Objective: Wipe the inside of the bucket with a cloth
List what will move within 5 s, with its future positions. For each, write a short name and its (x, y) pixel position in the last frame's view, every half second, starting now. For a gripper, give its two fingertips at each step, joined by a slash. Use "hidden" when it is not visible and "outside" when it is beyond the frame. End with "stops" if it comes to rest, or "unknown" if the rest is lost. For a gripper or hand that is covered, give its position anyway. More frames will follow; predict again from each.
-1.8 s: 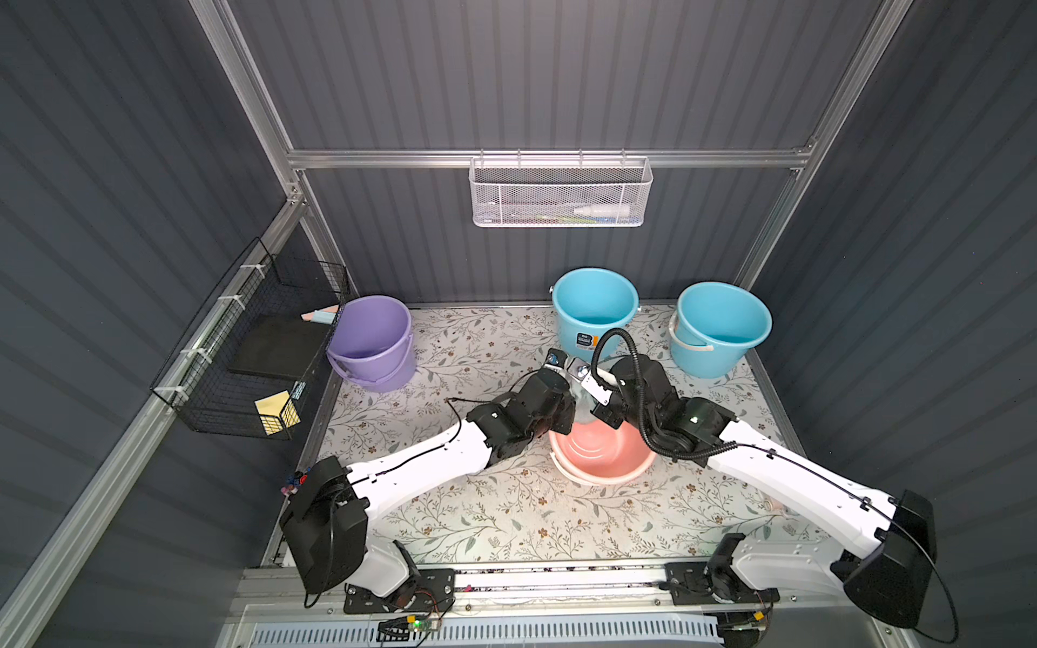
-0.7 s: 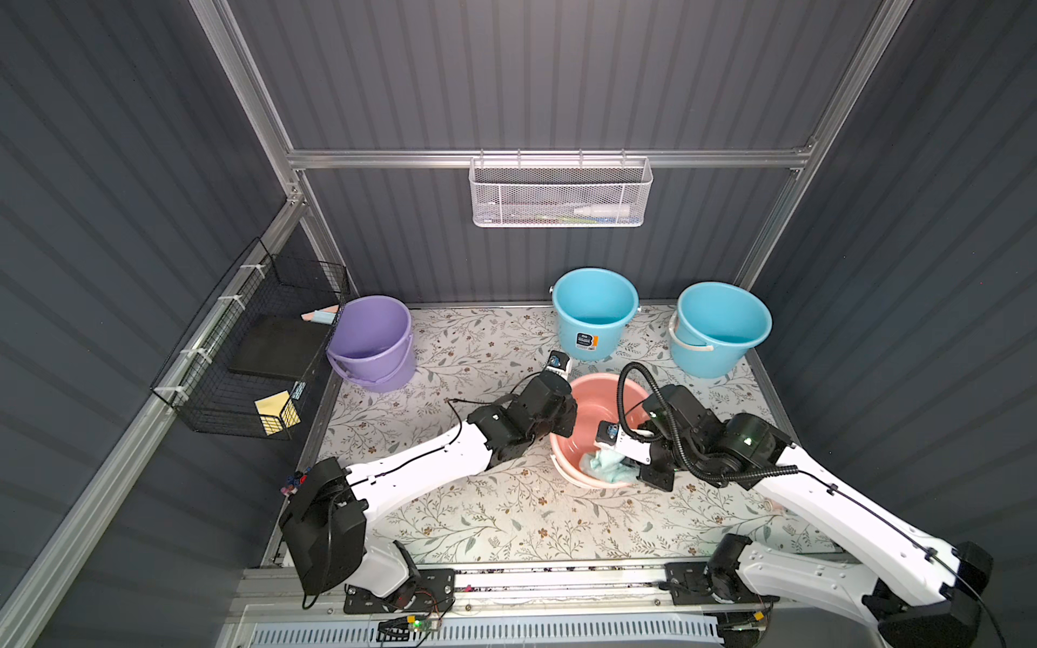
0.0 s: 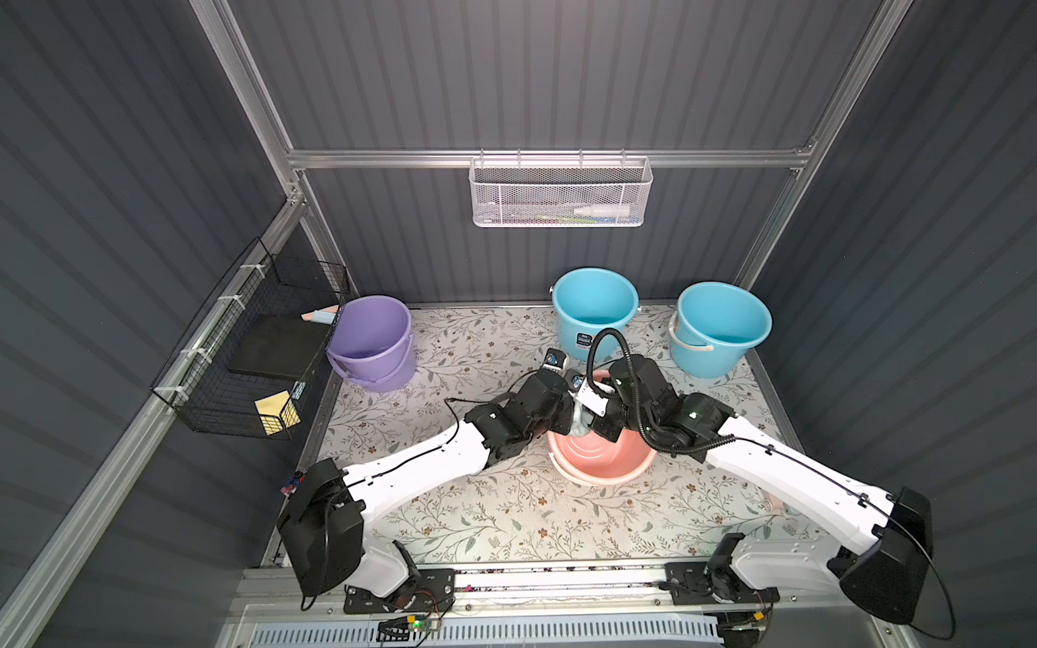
pink bucket: (601, 428) (602, 423) (602, 423) (595, 410) (563, 378) (521, 338) (503, 305) (508, 299) (509, 305) stops
light green cloth: (580, 415) (600, 403) (617, 433) (594, 435) (591, 394) (611, 367) (619, 373) stops
robot's left gripper: (563, 398)/(568, 399) (563, 394)/(567, 395) (559, 396)/(564, 398) (557, 387)/(561, 387) (512, 367)/(516, 366) (471, 348)/(475, 346) (460, 306)/(462, 304) (467, 295)/(471, 292) (469, 303)/(472, 301) (460, 302)/(474, 290) (426, 290)/(435, 269)
robot's right gripper: (580, 404)/(581, 402) (610, 377)/(611, 375) (649, 415)/(650, 413) (600, 454)/(601, 451) (597, 383)/(599, 382) (636, 366)/(638, 364) (641, 372)/(644, 370) stops

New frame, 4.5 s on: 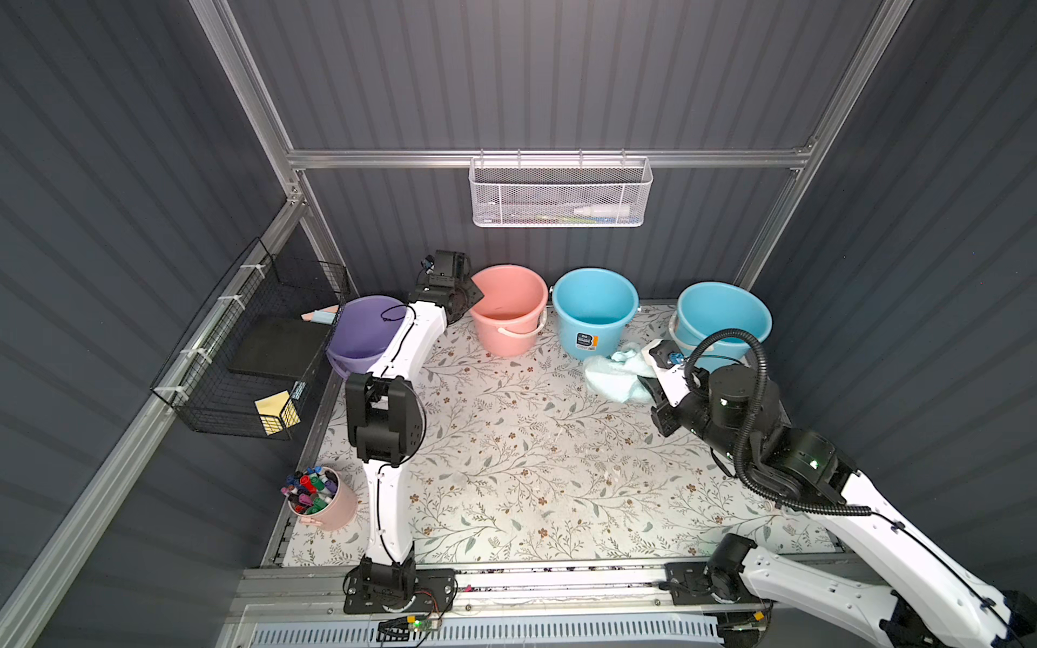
purple bucket: (373, 343) (373, 343) (373, 343) (373, 343) (373, 343) (373, 342) (373, 337) (373, 330) (385, 330) (406, 335) (427, 339)
light green cloth: (619, 376) (616, 374) (601, 368) (593, 365) (576, 369) (564, 375) (559, 380) (558, 384) (568, 383) (586, 379) (604, 375)
robot's left gripper: (460, 302)/(474, 290) (426, 290)/(435, 269) (428, 331)/(424, 304) (408, 360)/(404, 329) (385, 360)/(375, 332) (380, 358)/(369, 333) (382, 364)/(373, 345) (383, 363)/(380, 356) (389, 365)/(388, 363) (409, 357)/(408, 354) (406, 378)/(407, 375)
robot's right gripper: (640, 375)/(642, 373) (639, 374)/(641, 372) (622, 363)/(624, 362) (624, 361)/(626, 359) (601, 362)/(602, 360) (582, 367)/(584, 364) (574, 371)/(576, 369) (572, 373)/(574, 371) (588, 381)/(590, 379) (616, 390)/(618, 387) (632, 378)/(634, 376)

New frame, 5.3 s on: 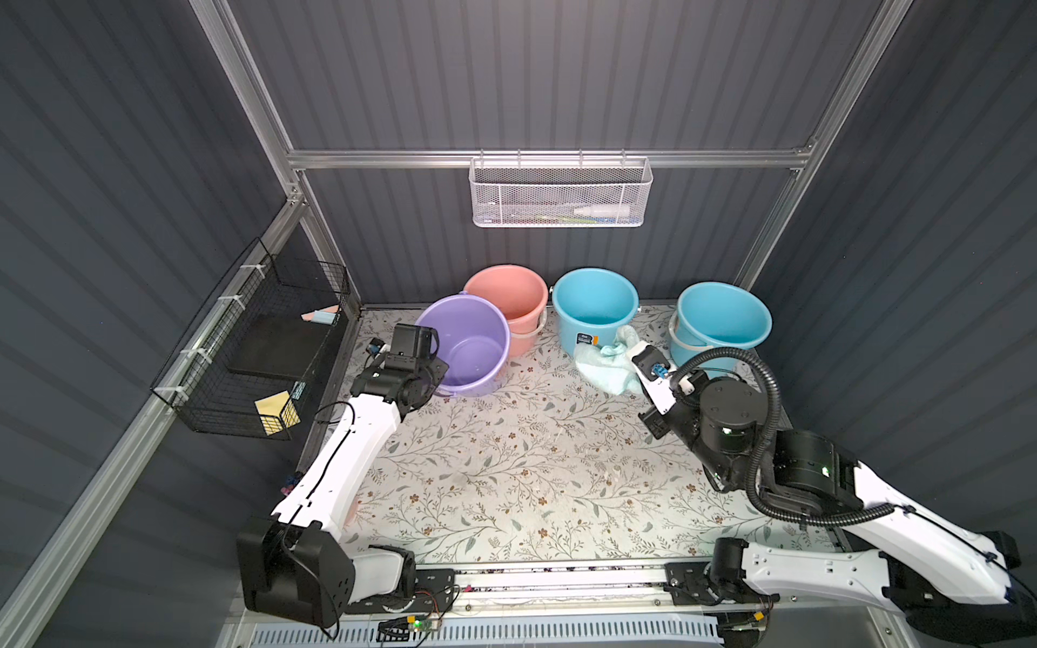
purple bucket: (463, 345) (525, 368) (569, 395) (578, 402) (581, 406) (584, 392) (588, 389) (588, 397) (593, 403) (584, 409) (581, 408)
light green cloth: (609, 364) (630, 348) (625, 363) (593, 394) (589, 405) (583, 405) (570, 405) (574, 410) (587, 423) (567, 428) (558, 415)
robot's left gripper: (430, 375)/(432, 373) (480, 374)/(483, 373) (527, 383)/(529, 383) (541, 387)/(543, 387) (544, 385)/(547, 386) (546, 377)/(548, 377) (551, 372)/(553, 372) (550, 380)/(553, 381) (549, 386)/(552, 386) stops
robot's right gripper: (634, 365)/(637, 363) (654, 348)/(657, 347) (649, 362)/(652, 361) (608, 387)/(610, 387) (602, 402)/(604, 401) (595, 406)/(597, 406) (571, 414)/(572, 414) (580, 410)/(582, 409) (599, 419)/(600, 418) (564, 449)/(565, 448) (551, 426)/(553, 425)

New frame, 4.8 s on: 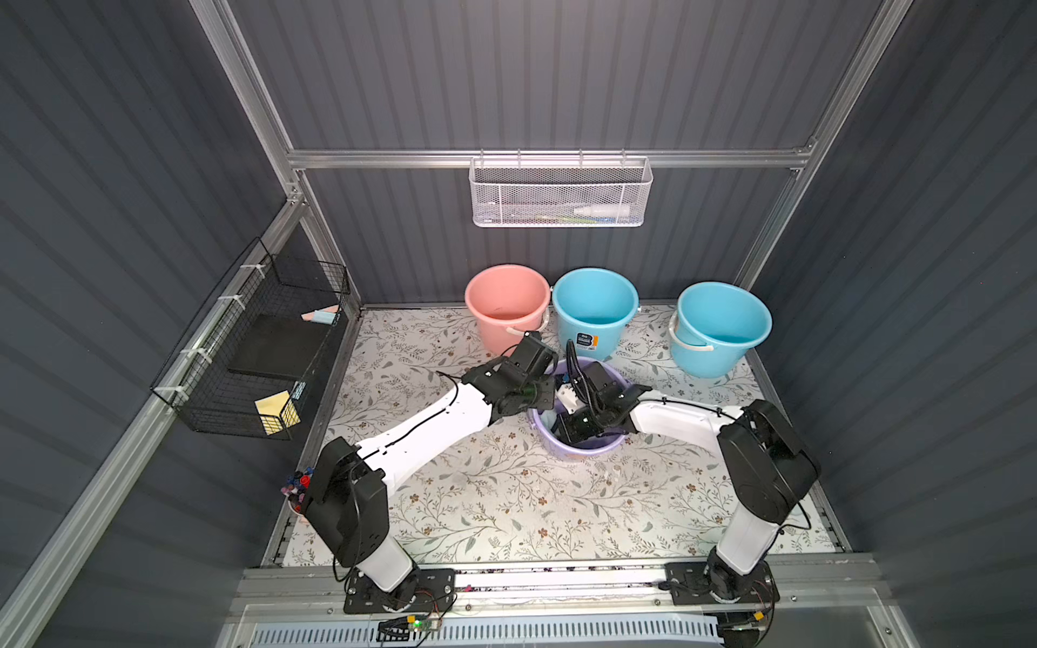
light green cloth: (556, 421) (562, 403) (576, 427) (579, 446) (559, 436) (561, 416) (572, 413) (579, 431) (569, 438) (558, 423) (562, 405)
robot's right gripper: (550, 437)/(551, 437) (571, 400)/(573, 399) (600, 412)/(602, 411) (585, 468)/(587, 467) (554, 457)/(555, 456) (551, 417)/(553, 416) (584, 399)/(585, 398) (602, 431)/(604, 430) (576, 458)/(577, 457) (557, 431)/(558, 430) (566, 402)/(567, 402)

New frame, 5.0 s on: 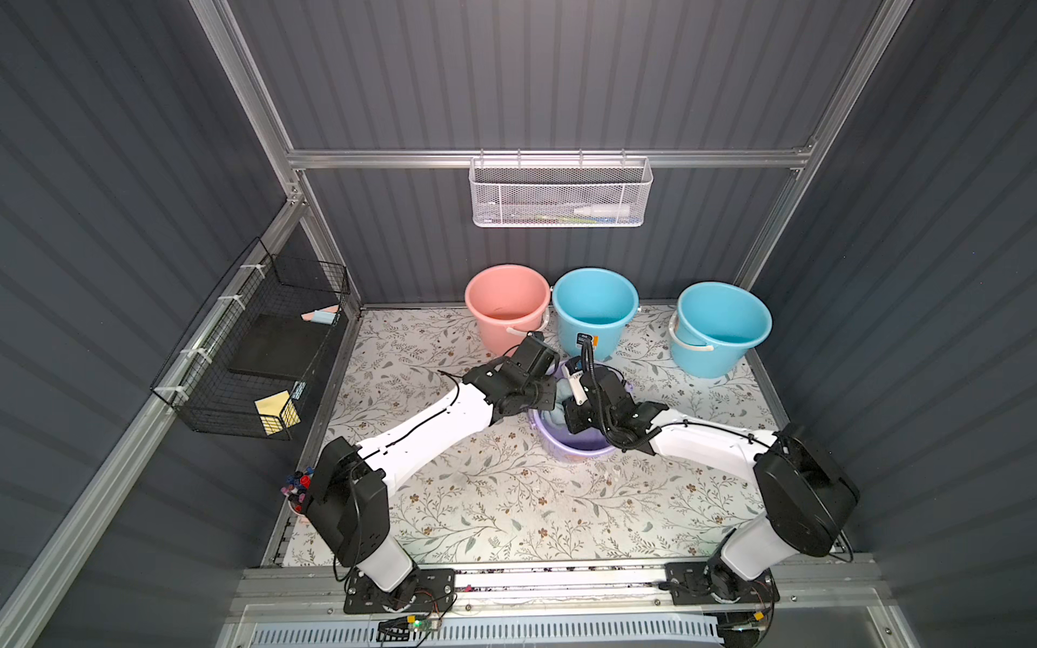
light green cloth: (561, 403) (581, 423) (584, 441) (576, 432) (578, 405) (579, 396) (567, 415) (560, 423) (569, 423) (595, 421) (601, 438)
robot's right gripper: (564, 404)/(566, 403) (595, 404)/(597, 402) (601, 448)/(602, 446) (582, 440)/(584, 439) (594, 398)/(596, 396) (590, 391)/(590, 389) (579, 406)/(579, 404) (567, 422)/(567, 420) (577, 419)/(576, 417) (601, 415)/(600, 413) (613, 424)/(612, 421)

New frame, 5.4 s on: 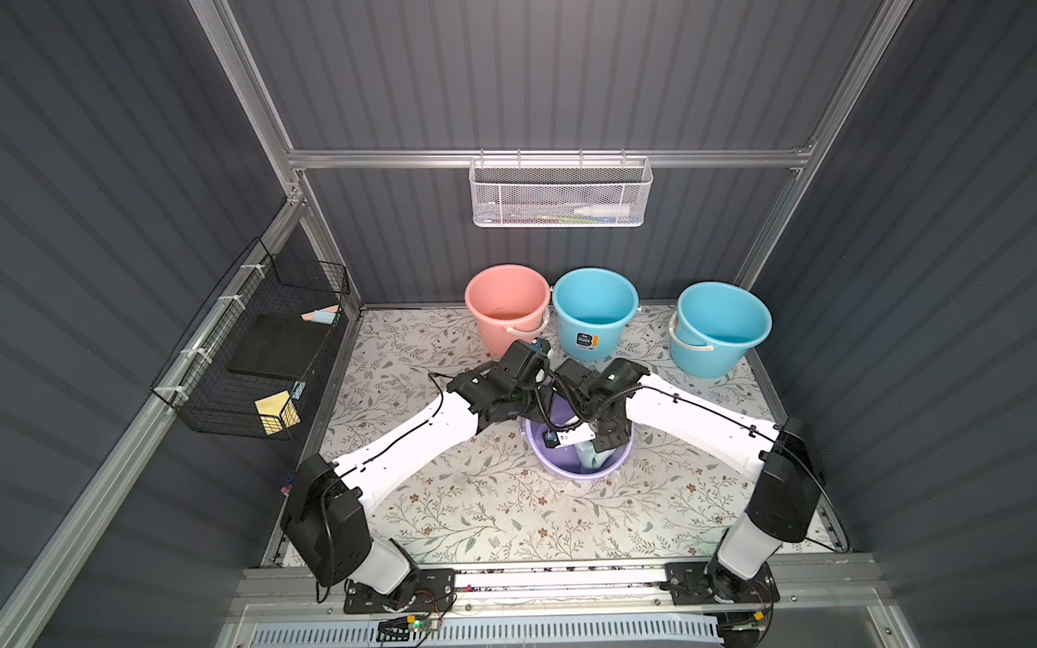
light green cloth: (593, 454) (575, 454) (569, 452) (585, 446) (588, 433) (579, 434) (561, 446) (557, 444) (563, 445) (562, 442) (549, 436)
robot's right gripper: (602, 434)/(601, 432) (583, 440)/(582, 438) (577, 448)/(577, 446) (596, 434)/(596, 431) (608, 417)/(610, 415) (589, 436)/(591, 436) (568, 452)/(570, 452) (563, 454)/(565, 454) (577, 451)/(579, 450) (568, 441)/(570, 442) (537, 427)/(539, 429)

